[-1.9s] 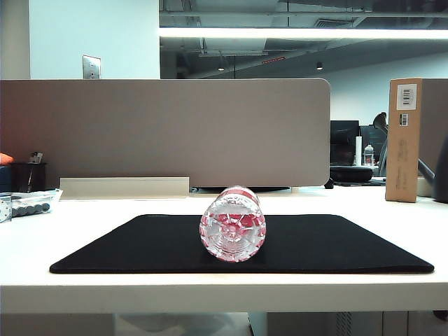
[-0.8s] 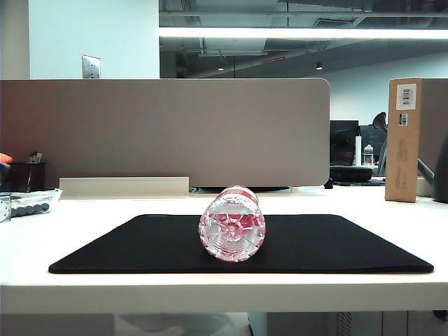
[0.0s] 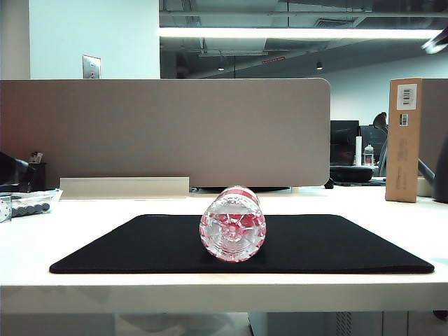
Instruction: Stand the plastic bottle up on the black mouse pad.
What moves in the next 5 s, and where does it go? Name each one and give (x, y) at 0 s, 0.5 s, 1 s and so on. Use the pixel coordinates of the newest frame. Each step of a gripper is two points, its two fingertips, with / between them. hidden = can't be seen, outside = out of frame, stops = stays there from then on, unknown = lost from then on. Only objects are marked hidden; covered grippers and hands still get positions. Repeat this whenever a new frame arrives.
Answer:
clear plastic water bottle with red label: (233, 221) (233, 221) (233, 221) (233, 221) (239, 221) (240, 219) (243, 156) (237, 115) (229, 129) (223, 153) (223, 153)
right black gripper: (422, 47)/(428, 52) (286, 125)/(310, 143) (226, 166)/(267, 186) (211, 183)/(258, 203) (208, 217)/(253, 225) (218, 215)/(247, 220) (219, 143)/(249, 143) (217, 94)/(249, 94) (212, 106)/(245, 107) (207, 131)/(242, 132) (197, 118)/(247, 120)
left black gripper: (34, 168)/(28, 166) (34, 168)/(28, 166) (34, 168)/(28, 166) (34, 168)/(28, 166) (34, 168)/(28, 166) (34, 168)/(28, 166) (34, 164)/(28, 162) (35, 160)/(28, 157) stops

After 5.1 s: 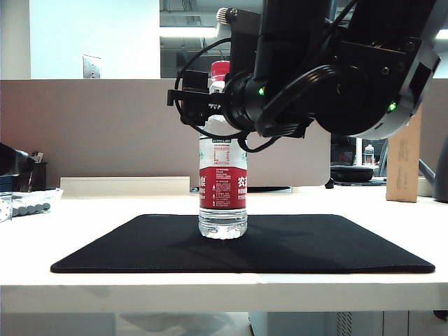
right black gripper: (195, 115)/(249, 117) (198, 64)/(252, 66) outside outside outside outside outside outside outside outside outside

